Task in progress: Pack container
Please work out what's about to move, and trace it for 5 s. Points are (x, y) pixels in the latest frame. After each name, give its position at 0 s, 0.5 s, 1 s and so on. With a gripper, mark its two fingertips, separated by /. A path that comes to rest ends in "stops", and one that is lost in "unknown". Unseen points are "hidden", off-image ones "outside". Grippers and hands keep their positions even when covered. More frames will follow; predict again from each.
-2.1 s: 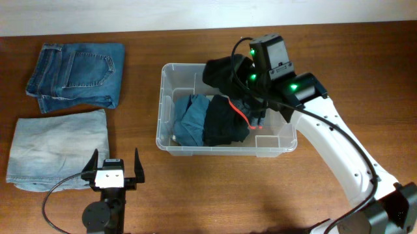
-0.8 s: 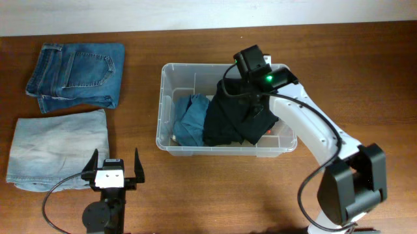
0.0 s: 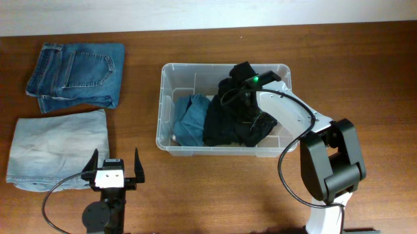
robot's right gripper: (255, 121)/(257, 121) (255, 129)/(255, 129) (247, 81)/(253, 82) (241, 87)/(246, 87) (241, 93)/(245, 93) (265, 83)/(272, 83) (270, 104)/(275, 105) (271, 120)/(276, 120) (270, 127)/(274, 127) (264, 91)/(272, 92) (255, 91)/(262, 92)

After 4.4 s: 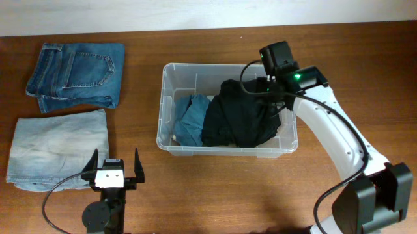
robot's left gripper: (98, 151)/(135, 150) (98, 151)/(135, 150) (98, 151)/(135, 150) (98, 151)/(135, 150) (98, 151)/(135, 150) (98, 151)/(135, 150) (98, 151)/(135, 150) (107, 144)/(145, 150) (85, 135)/(126, 137) (68, 138)/(106, 137) (83, 135)/(116, 135)
robot's right gripper: (265, 93)/(273, 94) (256, 87)/(263, 88) (256, 95)/(261, 96) (264, 78)/(276, 80) (343, 100)/(377, 122) (407, 139)/outside (404, 141)/outside stops

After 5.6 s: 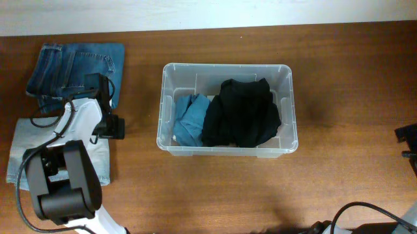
light blue folded jeans: (59, 151) (59, 151) (59, 151) (49, 155) (51, 153) (60, 135) (70, 118) (78, 97) (114, 89) (154, 96) (179, 110)
robot's left gripper: (82, 136)/(114, 137) (80, 141)/(111, 141) (73, 140)/(104, 139) (64, 148)/(95, 140) (83, 145)/(91, 142) (86, 146)/(87, 145) (75, 104)/(76, 103) (57, 68)/(59, 67) (121, 72)/(123, 72) (157, 81)/(160, 81) (193, 88)/(196, 88)

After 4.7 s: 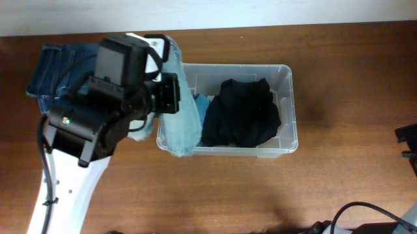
light blue folded jeans: (167, 101) (183, 114) (175, 106) (140, 79) (142, 91) (165, 94) (184, 101) (195, 106) (215, 111) (225, 114) (227, 114)
robot's left gripper: (173, 87)/(175, 87) (204, 87)/(206, 87) (192, 82)/(194, 82) (126, 54)/(128, 54) (149, 63)/(152, 63) (175, 73)/(178, 73) (200, 78)/(202, 78) (213, 77)/(218, 77) (239, 83)/(250, 86) (253, 92)/(265, 98) (241, 83)/(241, 83)

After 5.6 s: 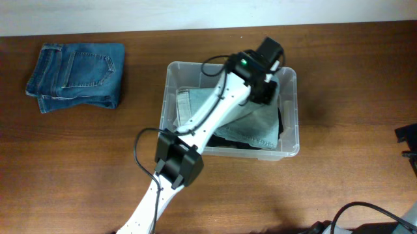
robot's left gripper: (262, 97)/(263, 97) (275, 107)/(275, 107) (272, 113)/(272, 114) (271, 115)/(272, 116) (277, 88)/(278, 88) (277, 95)/(277, 95) (275, 104)/(276, 105) (268, 108)/(269, 108) (268, 125)/(269, 126) (275, 143)/(275, 144) (267, 128)/(267, 128)

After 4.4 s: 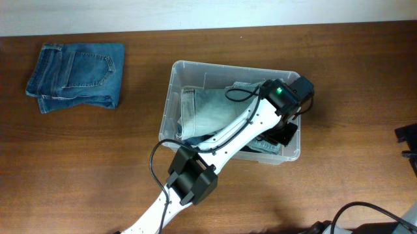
robot's left gripper: (275, 143)/(275, 143) (273, 137)/(273, 137) (223, 93)/(223, 93) (209, 93)/(209, 93) (209, 86)/(209, 86) (190, 127)/(190, 127) (193, 134)/(193, 134) (195, 117)/(197, 118) (194, 114)/(196, 115) (203, 101)/(204, 102) (214, 116)/(216, 116)

